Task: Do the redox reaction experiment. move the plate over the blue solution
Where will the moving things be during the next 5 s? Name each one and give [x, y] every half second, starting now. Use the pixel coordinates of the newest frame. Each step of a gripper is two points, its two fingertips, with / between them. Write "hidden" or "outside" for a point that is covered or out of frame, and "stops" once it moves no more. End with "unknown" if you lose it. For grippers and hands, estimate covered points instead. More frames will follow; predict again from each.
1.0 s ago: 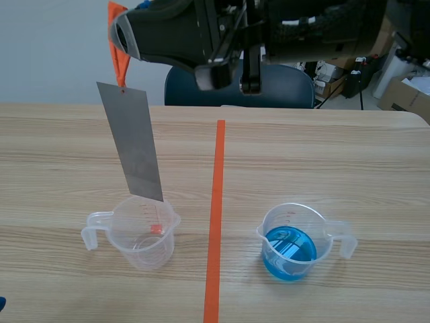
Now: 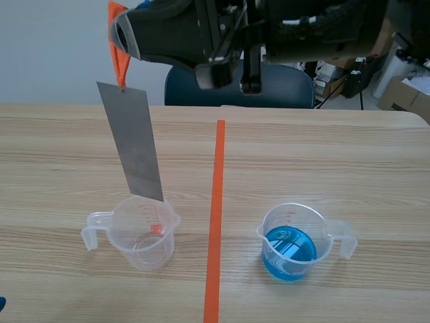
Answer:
metal plate with orange ribbon: [132, 137] [166, 128] [206, 132] [247, 128] [288, 125] [318, 126] [331, 134] [344, 143] [344, 145] [340, 133] [338, 130]
robot's left gripper: [4, 309]/outside [5, 309]/outside outside outside outside [3, 203]/[3, 203] [71, 192]/[71, 192] [133, 178]/[133, 178] [182, 175]/[182, 175] [209, 177]/[209, 177] [225, 182]/[225, 182]
robot's right gripper: [131, 29]/[132, 28] [175, 17]/[176, 17] [229, 13]/[230, 12] outside outside outside [382, 32]/[382, 31] [396, 31]/[396, 31] [396, 31]/[396, 30] [399, 11]/[399, 10] [399, 8]/[399, 8]

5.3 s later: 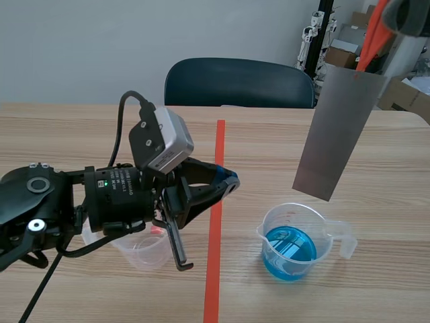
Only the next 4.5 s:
robot's left gripper: [234, 184]/[234, 184] [252, 186]/[252, 186] [263, 198]/[263, 198] stops

